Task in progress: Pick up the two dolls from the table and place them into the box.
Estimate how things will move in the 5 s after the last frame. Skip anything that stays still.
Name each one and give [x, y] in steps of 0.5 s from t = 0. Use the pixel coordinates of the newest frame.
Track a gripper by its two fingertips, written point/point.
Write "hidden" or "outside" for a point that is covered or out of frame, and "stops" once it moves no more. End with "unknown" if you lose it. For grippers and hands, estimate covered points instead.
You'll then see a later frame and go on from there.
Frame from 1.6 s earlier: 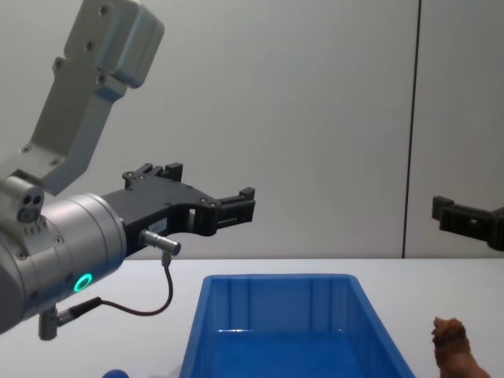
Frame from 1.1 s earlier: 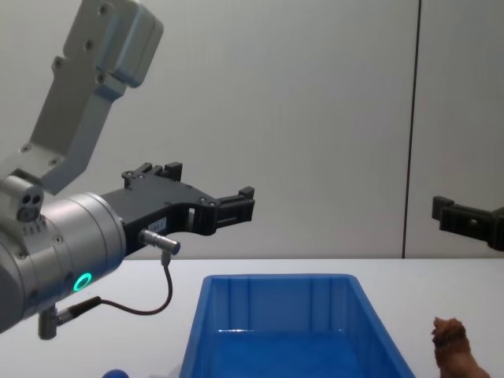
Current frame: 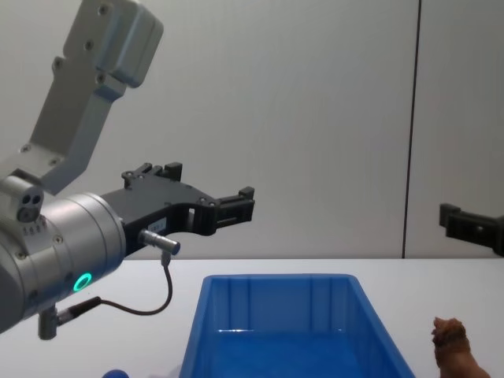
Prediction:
pink toy pig: hidden hidden hidden hidden hidden hidden [502, 312] [439, 264] [377, 253] [335, 351] [340, 363]
robot's right gripper: [442, 217]/outside [477, 254]/outside outside outside outside outside [502, 339]/outside [440, 266]/[469, 260] [351, 246]/[377, 239] [274, 272]/[326, 254] [299, 278]/[364, 256]

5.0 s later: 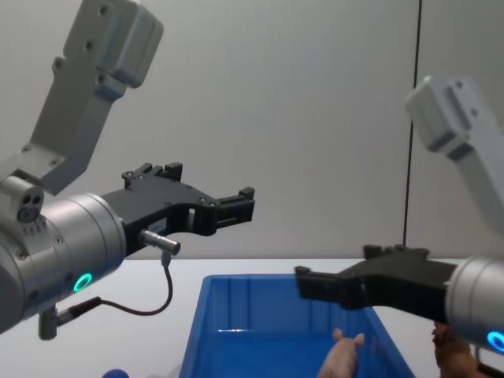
pink toy pig: [340, 363] [340, 363] [340, 363] [340, 363] [340, 363] [340, 363] [340, 363] [330, 361] [320, 361] [312, 363] [312, 363]
brown toy lion: [459, 361] [459, 361] [459, 361] [459, 361] [458, 361] [446, 335] [421, 272] [327, 313] [266, 334] [235, 339] [235, 339]
robot's right gripper: [299, 278]/[364, 256] [366, 281]/[436, 262] [412, 313]/[485, 295] [431, 364]/outside outside [450, 373]/[472, 368] [414, 289]/[436, 285] [336, 260]/[360, 256] [297, 268]/[352, 260] [333, 265]/[402, 257] [396, 271]/[471, 266]

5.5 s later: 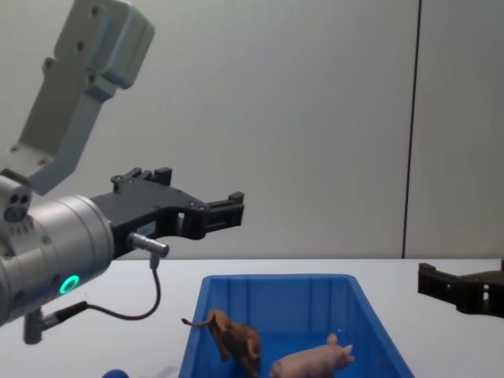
blue egg-shaped toy: [116, 376] [116, 376] [116, 376] [116, 376] [116, 376] [116, 376] [110, 375] [129, 322] [153, 268] [201, 248] [247, 370]
robot's left gripper: [167, 178]/[234, 202] [128, 203]/[196, 224] [101, 249]/[168, 266] [96, 294]/[162, 311] [89, 336]/[154, 353] [91, 365]/outside outside [117, 334]/[132, 337] [147, 249]/[158, 251] [197, 195]/[204, 197] [231, 175]/[262, 181]
robot's right gripper: [421, 275]/[499, 271] [429, 277]/outside stops

